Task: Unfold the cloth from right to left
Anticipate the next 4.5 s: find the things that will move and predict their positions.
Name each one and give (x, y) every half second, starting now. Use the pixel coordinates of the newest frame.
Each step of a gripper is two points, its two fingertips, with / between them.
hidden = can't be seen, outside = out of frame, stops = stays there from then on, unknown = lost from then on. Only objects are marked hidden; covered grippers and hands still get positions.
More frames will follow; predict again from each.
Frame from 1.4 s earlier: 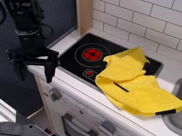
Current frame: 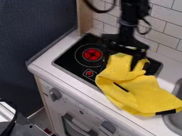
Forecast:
yellow cloth: (135, 85) (135, 85) (135, 85) (135, 85) (135, 85) (133, 84) (130, 82) (127, 80) (126, 81) (126, 81)
black robot gripper: (104, 67)/(131, 71) (128, 68)/(152, 74) (136, 70)/(157, 76) (141, 72)/(149, 75) (139, 67)/(145, 68) (121, 58)/(127, 58) (93, 47)/(98, 47) (81, 54)/(85, 53) (69, 52)/(84, 49) (63, 45)/(85, 43)

